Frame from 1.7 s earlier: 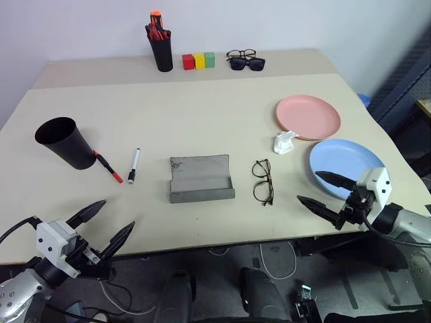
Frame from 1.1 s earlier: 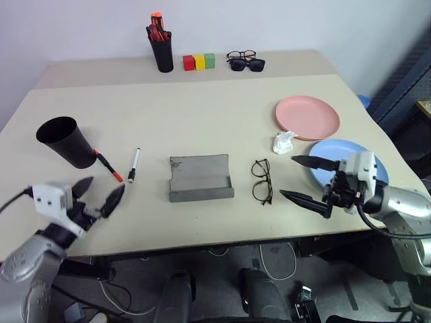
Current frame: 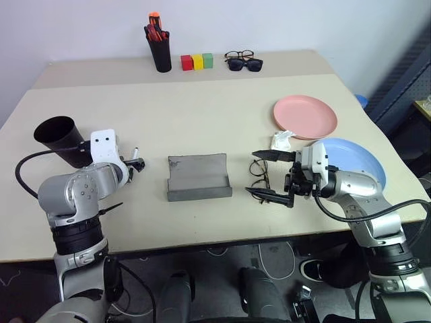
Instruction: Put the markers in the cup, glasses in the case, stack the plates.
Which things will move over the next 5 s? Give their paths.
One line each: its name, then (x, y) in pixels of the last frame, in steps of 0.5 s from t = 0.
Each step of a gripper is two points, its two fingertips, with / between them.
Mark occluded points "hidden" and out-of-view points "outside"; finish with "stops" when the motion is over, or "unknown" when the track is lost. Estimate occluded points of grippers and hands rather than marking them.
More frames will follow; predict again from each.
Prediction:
white marker with black cap: (135, 166) (133, 167) (107, 120) (33, 76) (17, 92) (33, 95) hidden (69, 143) (69, 143) (67, 144) hidden
black cup: (66, 143) (66, 143) (66, 143) (66, 143) (66, 143) (66, 143) (66, 143) (62, 143) (61, 143) (58, 144) (33, 153)
left gripper: (119, 168)/(140, 168) (125, 169)/(136, 169) (105, 126)/(111, 125) (34, 86)/(40, 84) (15, 95)/(22, 92) (32, 101)/(40, 99) (38, 105)/(66, 100) (82, 163)/(110, 159) (97, 176)/(113, 174) (97, 172)/(108, 170) (95, 173)/(102, 171)
right gripper: (251, 153)/(245, 188) (255, 153)/(247, 188) (254, 147)/(245, 181) (245, 141)/(237, 174) (236, 139)/(229, 172) (237, 138)/(228, 170) (241, 139)/(232, 170) (242, 139)/(233, 170) (242, 140)/(232, 170) (244, 140)/(233, 171) (247, 142)/(235, 172)

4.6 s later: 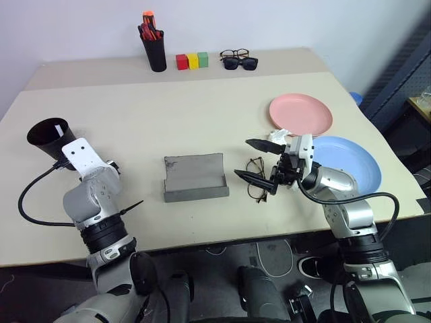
red and black marker: hidden hidden hidden hidden hidden (2, 116) (4, 123) (4, 126) (8, 126) (19, 129) (22, 139)
black cup: (58, 144) (27, 155) (28, 155) (30, 154) (31, 153) (30, 153) (30, 153) (30, 153) (30, 153) (30, 152) (33, 151)
blue plate: (342, 167) (342, 167) (344, 168) (346, 169) (348, 170) stops
left gripper: (96, 172)/(108, 169) (94, 174)/(100, 172) (67, 156)/(73, 153) (34, 133)/(38, 130) (0, 111)/(4, 108) (0, 93)/(1, 90) (0, 103)/(0, 100) (0, 110)/(0, 107) (0, 116)/(6, 109) (3, 134)/(32, 114) (44, 113)/(84, 105)
right gripper: (245, 141)/(234, 171) (247, 143)/(235, 172) (246, 142)/(234, 172) (244, 142)/(233, 171) (242, 141)/(231, 170) (242, 141)/(229, 169) (243, 143)/(229, 171) (246, 144)/(232, 171) (246, 143)/(232, 170) (247, 140)/(233, 168) (257, 145)/(242, 172)

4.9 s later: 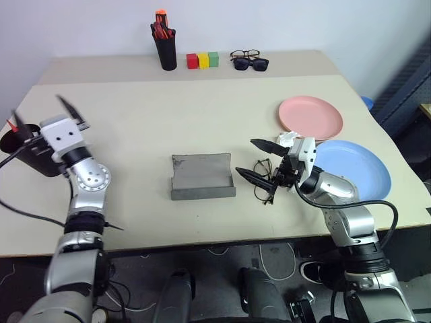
gray glasses case: (203, 177) (200, 177) (200, 177) (200, 178) (201, 178) (192, 186) (195, 176) (215, 177) (215, 171) stops
left gripper: (13, 110)/(57, 95) (171, 127)/(193, 145) (201, 164)/(205, 190) (199, 181)/(202, 195) (197, 198)/(199, 201) (189, 207)/(191, 211) (195, 195)/(197, 199) (213, 195)/(215, 199) (209, 179)/(214, 203) (189, 175)/(196, 194) (175, 190)/(187, 207)
right gripper: (250, 140)/(235, 168) (285, 164)/(270, 190) (315, 190)/(296, 215) (311, 186)/(292, 211) (308, 182)/(288, 206) (295, 177)/(277, 202) (286, 176)/(268, 200) (284, 175)/(266, 198) (280, 174)/(264, 193) (269, 177)/(257, 186) (265, 178)/(260, 182)

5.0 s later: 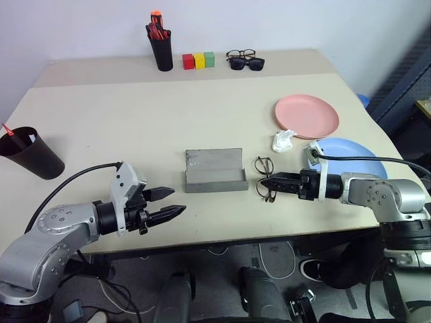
white marker with black cap: (40, 153) (39, 154) (34, 157) (34, 157) (34, 157) (30, 159) (26, 161) (26, 161) (26, 161) (34, 157) (34, 157)
red and black marker: (19, 141) (17, 143) (11, 146) (11, 146) (11, 146) (6, 149) (2, 151) (2, 151) (2, 151) (11, 146) (11, 146)
black cup: (30, 153) (30, 153) (24, 157) (24, 157) (24, 157) (21, 159) (17, 161) (17, 161) (17, 161) (24, 156) (24, 156)
gray glasses case: (215, 171) (215, 171) (211, 172) (211, 172) (196, 172) (193, 173) (191, 173) (192, 174) (195, 174) (199, 173) (199, 173)
tortoiseshell round glasses: (265, 179) (260, 180) (253, 178) (251, 179) (247, 176) (217, 156) (189, 145) (192, 173) (197, 175) (200, 172) (200, 172)
blue plate: (348, 169) (348, 169) (343, 166) (343, 166) (343, 166) (340, 165) (337, 164) (337, 164) (337, 164) (344, 167) (344, 167)
crumpled white tissue: (283, 141) (283, 141) (279, 140) (279, 140) (279, 140) (276, 139) (273, 138) (273, 138) (273, 138) (279, 140) (279, 140)
left gripper: (175, 190)/(187, 207) (178, 186)/(190, 202) (178, 184)/(191, 200) (177, 188)/(190, 202) (176, 187)/(190, 201) (174, 195)/(188, 209) (171, 201)/(185, 215) (168, 204)/(182, 217) (168, 205)/(182, 218) (163, 172)/(178, 184) (154, 112)/(156, 115)
right gripper: (265, 178)/(260, 182) (262, 178)/(258, 181) (254, 178)/(251, 180) (253, 176)/(251, 178) (249, 174)/(247, 176) (220, 157)/(218, 161) (193, 149)/(192, 153) (194, 176)/(193, 180) (201, 176)/(200, 180) (216, 139)/(211, 163) (288, 177)/(277, 194)

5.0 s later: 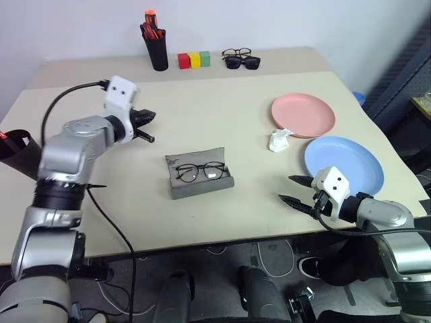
red and black marker: (11, 146) (11, 146) (15, 144) (16, 143) (16, 143) (18, 142) (17, 143) (14, 144) (11, 146) (8, 148) (3, 151)
gray glasses case: (199, 173) (199, 173) (201, 172) (204, 175) (208, 190) (210, 194) (210, 194) (209, 195) (207, 195) (206, 196) (203, 196)
tortoiseshell round glasses: (200, 172) (200, 172) (202, 171) (204, 172) (207, 188) hidden hidden hidden hidden hidden hidden
blue plate: (344, 167) (344, 167) (346, 168) (346, 168) (346, 168) (346, 168) (345, 168) (338, 145) (331, 116) (310, 113) (295, 108)
left gripper: (154, 112)/(156, 115) (186, 157)/(188, 160) (201, 152)/(202, 154) (197, 148)/(198, 151) (201, 173)/(202, 176) (217, 160)/(217, 163) (229, 160)/(235, 185) (227, 160)/(236, 189) (223, 158)/(234, 186) (210, 162)/(225, 188) (205, 162)/(222, 187)
right gripper: (288, 177)/(277, 194) (302, 180)/(289, 195) (303, 182)/(289, 197) (296, 177)/(283, 194) (295, 178)/(283, 195) (310, 169)/(295, 183) (325, 174)/(309, 184) (319, 153)/(308, 160) (310, 125)/(303, 130) (292, 123)/(283, 131) (293, 105)/(274, 123)

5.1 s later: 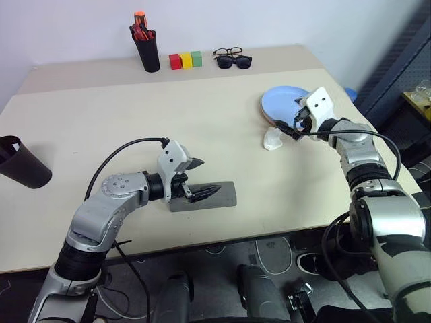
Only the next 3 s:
crumpled white tissue: (273, 138) (271, 137) (270, 130) (281, 110) (295, 108) (298, 109) (293, 108)
left gripper: (205, 162)/(222, 186) (201, 163)/(219, 187) (196, 164)/(215, 186) (193, 162)/(212, 184) (171, 154)/(195, 171) (129, 146)/(161, 159) (116, 179)/(145, 196)
right gripper: (294, 100)/(273, 120) (283, 123)/(266, 136) (271, 134)/(265, 138) (287, 113)/(281, 115) (314, 108)/(298, 115) (326, 134)/(306, 146) (345, 179)/(327, 196)

